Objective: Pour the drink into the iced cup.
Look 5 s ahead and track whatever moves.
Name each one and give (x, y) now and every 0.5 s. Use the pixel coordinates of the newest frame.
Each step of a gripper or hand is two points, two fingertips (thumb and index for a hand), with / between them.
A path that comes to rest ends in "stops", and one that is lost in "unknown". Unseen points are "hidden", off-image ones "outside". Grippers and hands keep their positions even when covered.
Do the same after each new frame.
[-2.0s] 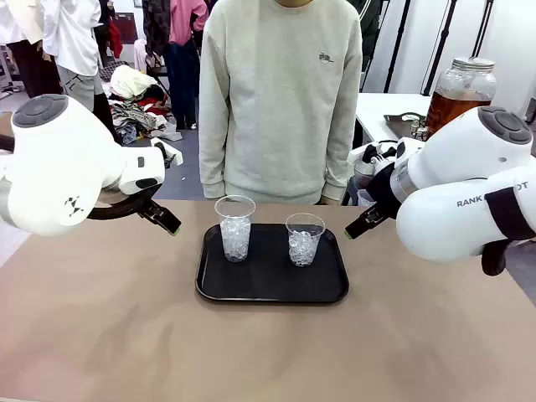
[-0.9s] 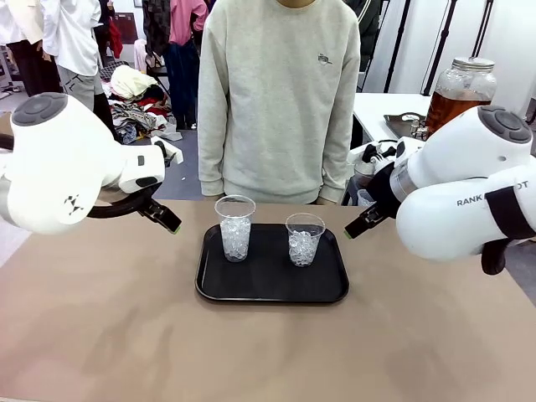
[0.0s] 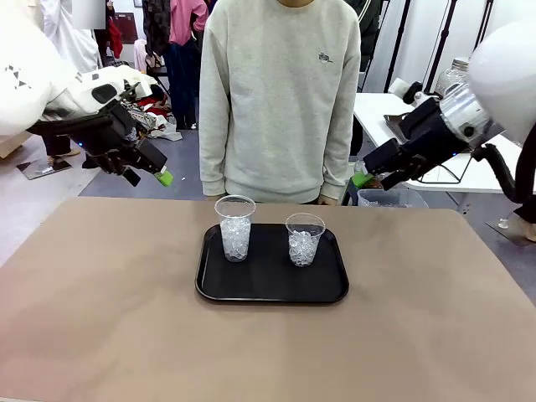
hand on the left: (223, 210)/(218, 219) outside outside outside outside outside (230, 204)/(224, 212) (212, 157)/(208, 163) (204, 127)/(205, 139) (229, 162)/(237, 186) (233, 167)/(239, 191)
hand on the right: (318, 209)/(323, 219) (317, 208)/(321, 217) (314, 207)/(318, 216) (311, 207)/(315, 216) (316, 207)/(321, 216) (326, 211)/(330, 220) (326, 213)/(330, 222) (328, 216)/(332, 224) (330, 216)/(334, 224) stops
robot's left gripper: (168, 181)/(139, 180) (164, 186)/(139, 193) (165, 183)/(139, 192) (163, 165)/(141, 188) (162, 159)/(147, 191) (156, 158)/(147, 194) stops
robot's right gripper: (382, 188)/(354, 183) (387, 198)/(363, 185) (387, 198)/(363, 184) (383, 189)/(368, 156) (386, 189)/(381, 148) (387, 195)/(385, 154) stops

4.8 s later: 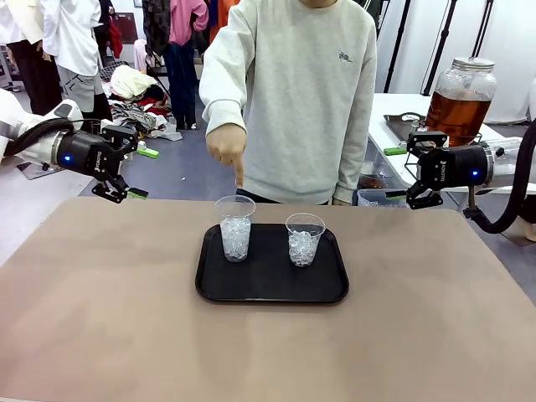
hand on the left: (233, 164)/(240, 188) (232, 171)/(238, 195) (231, 174)/(237, 199) (230, 172)/(235, 195) (229, 170)/(234, 193) (230, 168)/(235, 191) (228, 165)/(234, 188) (226, 161)/(233, 183) (227, 159)/(233, 181) (228, 157)/(235, 179) (229, 155)/(237, 178)
robot's left gripper: (157, 158)/(148, 195) (157, 158)/(148, 195) (157, 158)/(148, 194) (153, 162)/(150, 189) (152, 174)/(149, 195) (153, 174)/(150, 194) (160, 194)/(159, 194) (169, 216)/(170, 208) (168, 216)/(169, 207) (173, 236)/(181, 214) (186, 236)/(192, 212)

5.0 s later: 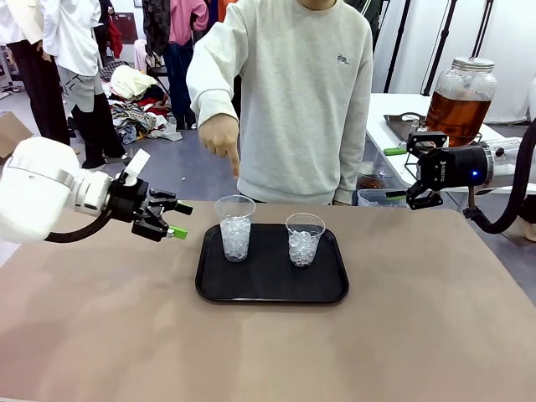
hand on the left: (229, 155)/(237, 178) (230, 162)/(237, 185) (233, 137)/(239, 152) (231, 162)/(231, 171) (231, 183)/(226, 187) (233, 192)/(229, 197) (236, 200)/(232, 208) stops
robot's left gripper: (186, 236)/(192, 212) (195, 230)/(200, 208) (196, 230)/(200, 208) (197, 231)/(201, 209) (204, 235)/(206, 212) (211, 241)/(215, 218) (214, 242)/(218, 219) (219, 239)/(223, 218) (223, 239)/(227, 218) (229, 239)/(232, 219) (235, 240)/(238, 220)

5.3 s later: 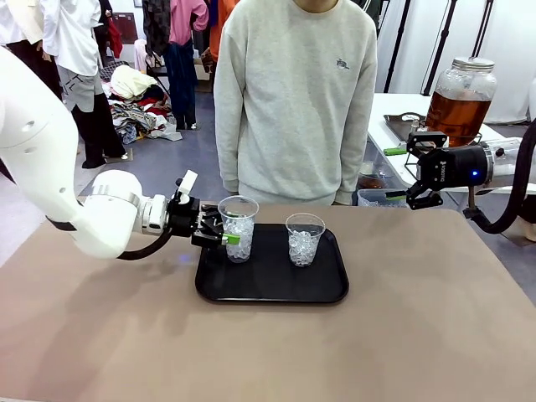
tall clear plastic cup with ice: (239, 229) (242, 228) (244, 226) (243, 210) (246, 176) (249, 162) stops
hand on the left: (235, 203)/(231, 212) (234, 203)/(230, 212) (234, 204)/(230, 212) (232, 199)/(227, 207) (230, 167)/(225, 174) (240, 113)/(234, 116) (263, 100)/(226, 84) (278, 134)/(235, 116) (271, 146)/(238, 135) stops
robot's left gripper: (240, 242)/(243, 221) (249, 242)/(249, 222) (254, 239)/(254, 226) (252, 222)/(251, 209) (258, 183)/(256, 170) (260, 173)/(257, 161) stops

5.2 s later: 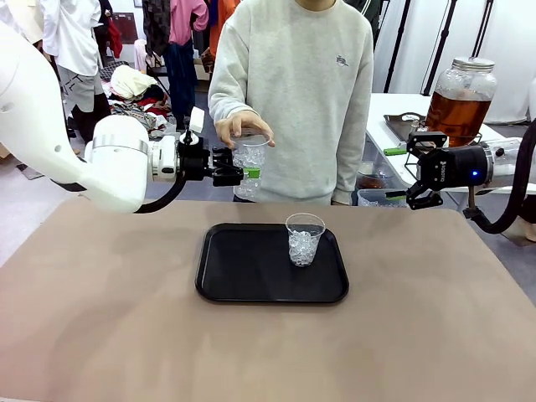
tall clear plastic cup with ice: (249, 163) (249, 162) (249, 162) (253, 164) (259, 167) (265, 170) (265, 173) (315, 160) (369, 148) (380, 152) (388, 154)
hand on the left: (273, 145)/(237, 135) (272, 144)/(236, 134) (272, 142)/(236, 133) (274, 142)/(243, 135) (278, 144)/(253, 141) (282, 146)/(264, 146) (282, 150)/(267, 151) (333, 139)/(331, 136) (388, 128)/(398, 120) (409, 124)/(416, 119) (423, 117)/(428, 114)
hand on the right: (331, 215)/(335, 224) (329, 214)/(333, 222) (328, 214)/(332, 222) (326, 204)/(331, 213) (323, 189)/(327, 198) (319, 173)/(324, 183) (305, 154)/(315, 163) (330, 143)/(341, 149) (363, 137)/(372, 138) (381, 141)/(386, 139) (392, 146)/(394, 139)
robot's left gripper: (260, 175)/(257, 162) (260, 174)/(257, 162) (258, 175)/(255, 160) (236, 182)/(234, 163) (204, 201)/(207, 180) (185, 221)/(188, 197) (182, 225)/(186, 201) stops

